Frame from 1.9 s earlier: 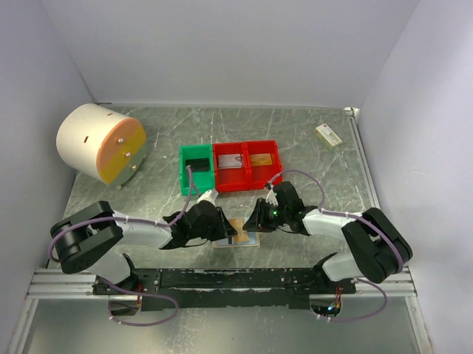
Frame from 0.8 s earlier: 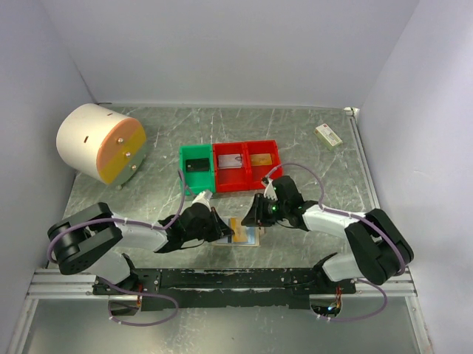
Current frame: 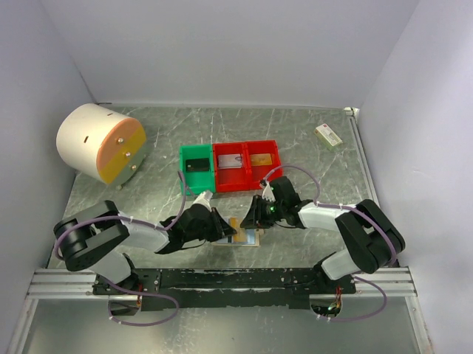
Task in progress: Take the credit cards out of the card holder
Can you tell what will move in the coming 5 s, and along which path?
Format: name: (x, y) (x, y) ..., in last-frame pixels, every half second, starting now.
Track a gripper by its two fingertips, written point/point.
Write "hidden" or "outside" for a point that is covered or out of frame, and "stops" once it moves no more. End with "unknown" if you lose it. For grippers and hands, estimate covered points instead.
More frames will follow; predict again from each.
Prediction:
orange credit card: (236, 229) (231, 228) (223, 222) (213, 204) (210, 189) (215, 193) (217, 194) stops
robot's left gripper: (235, 232)/(236, 232) (230, 232)/(230, 232) (220, 222)/(220, 222) (207, 204)/(207, 204) (207, 195)/(207, 195) (211, 195)/(211, 195) (211, 200)/(211, 200) stops
robot's right gripper: (241, 225)/(245, 226) (242, 225)/(246, 226) (238, 198)/(250, 199) (238, 196)/(251, 197) (240, 176)/(255, 174) (232, 178)/(237, 176) (225, 190)/(226, 187) (219, 197)/(219, 196) (217, 199)/(217, 199) (216, 199)/(216, 198) (213, 194)/(213, 194)

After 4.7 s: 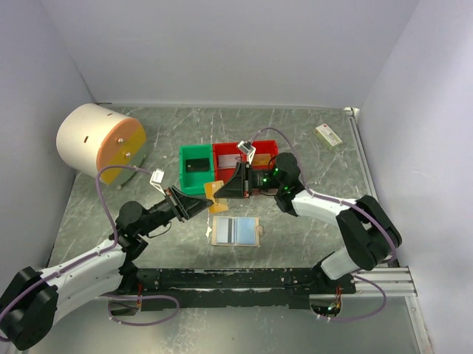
orange credit card: (216, 196) (216, 196) (216, 196) (215, 197) (225, 188) (247, 169) (257, 160) (259, 160) hidden hidden hidden
robot's left gripper: (212, 201)/(212, 201) (212, 202)/(212, 202) (211, 201)/(211, 201) (210, 202)/(210, 202) (205, 201)/(211, 200) (199, 204)/(211, 200) stops
robot's right gripper: (214, 195)/(214, 195) (214, 196)/(214, 195) (215, 198)/(215, 197) (215, 197)/(215, 197) (220, 182)/(221, 182) (262, 162)/(263, 162) (271, 154)/(272, 153) (264, 156)/(264, 156) (264, 154)/(264, 153) (263, 152)/(264, 151) (261, 156)/(262, 153)

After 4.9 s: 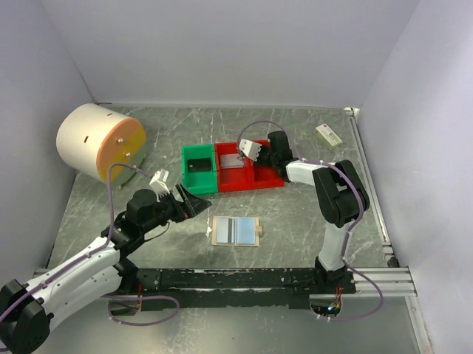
robot's left gripper: (197, 207)/(210, 203) (197, 209)/(210, 204) (199, 209)/(212, 205) (199, 209)/(212, 205) (197, 208)/(210, 204) (181, 214)/(195, 204) (171, 218)/(186, 206) stops
robot's right gripper: (262, 155)/(262, 154) (261, 162)/(264, 153) (260, 165)/(264, 154) (257, 136)/(267, 127) (241, 141)/(254, 140) (221, 201)/(234, 199) (221, 218)/(234, 216) (220, 224)/(235, 221) (217, 226)/(233, 222) stops

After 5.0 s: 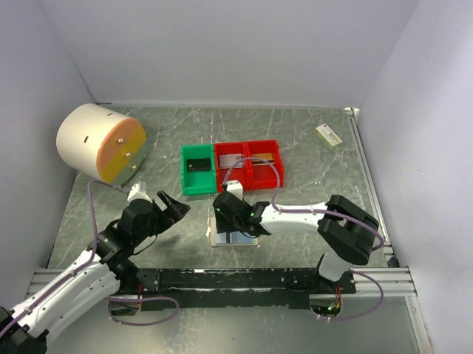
robot's left gripper: (173, 218)/(188, 207) (173, 219)/(190, 208) (175, 217)/(192, 208) (175, 214)/(191, 204) (176, 217)/(192, 207) (182, 214)/(197, 207) (197, 219)/(206, 215) (207, 222)/(212, 221) (210, 225)/(214, 224) stops
robot's right gripper: (218, 226)/(231, 223) (215, 225)/(230, 222) (216, 224)/(230, 222) (214, 224)/(230, 221) (213, 224)/(229, 220) (213, 219)/(226, 218) (212, 218)/(225, 218) (212, 218)/(225, 218) (212, 218)/(225, 218) (216, 218)/(231, 219) (227, 223)/(229, 223)

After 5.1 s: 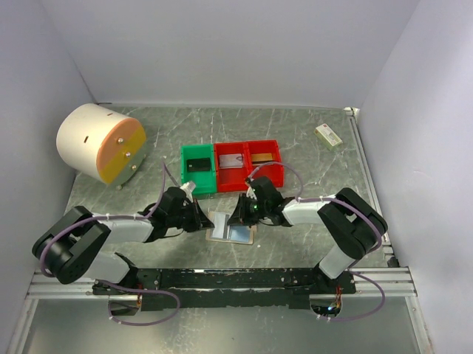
tan card holder with blue sleeves: (231, 228) (228, 230) (226, 233) (224, 227) (220, 224) (221, 224) (223, 224) (225, 225) (227, 226) stops
silver card with black stripe: (221, 226) (219, 227) (217, 229) (215, 227) (212, 226) (213, 225) (214, 225) (216, 226) (219, 227) (219, 227) (222, 226)
robot's left gripper: (213, 226)/(213, 226) (211, 226)/(211, 226) (208, 226)/(208, 226) (205, 228)/(205, 228) (201, 229)/(201, 229) (202, 229)/(202, 229) (203, 228)/(203, 228) (202, 229)/(202, 229) (211, 223)/(217, 221) stops
robot's right gripper: (228, 223)/(230, 224) (228, 228)/(229, 228) (227, 229)/(228, 229) (221, 222)/(222, 223) (218, 218)/(220, 219) (218, 220)/(221, 221) (220, 222)/(221, 222) (225, 223)/(225, 223) (227, 225)/(227, 225) (227, 223)/(228, 224) (230, 222)/(231, 222)

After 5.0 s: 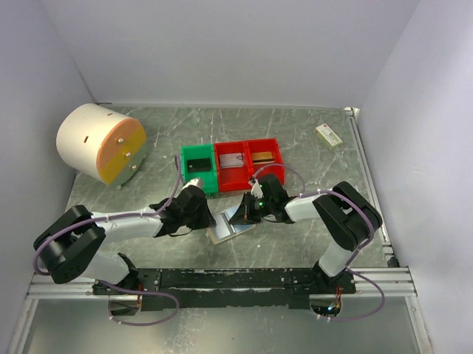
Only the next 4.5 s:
silver card with black stripe: (222, 226) (225, 226) (228, 226) (231, 227) (232, 229) (233, 228) (234, 226) (236, 225) (238, 224) (241, 207)
robot's left gripper: (212, 223)/(215, 223) (213, 226)/(216, 225) (215, 226)/(217, 225) (214, 224)/(219, 224) (226, 231)/(227, 231) (227, 231)/(228, 231) (223, 231)/(226, 231) (228, 230)/(229, 230) (230, 229)/(231, 229) (222, 231)/(224, 231)
robot's right gripper: (230, 222)/(231, 222) (233, 221)/(234, 222) (237, 220)/(237, 220) (239, 226)/(240, 227) (238, 227)/(239, 227) (235, 225)/(237, 226) (242, 219)/(243, 219) (242, 222)/(243, 223) (239, 223)/(240, 223) (243, 207)/(244, 207)

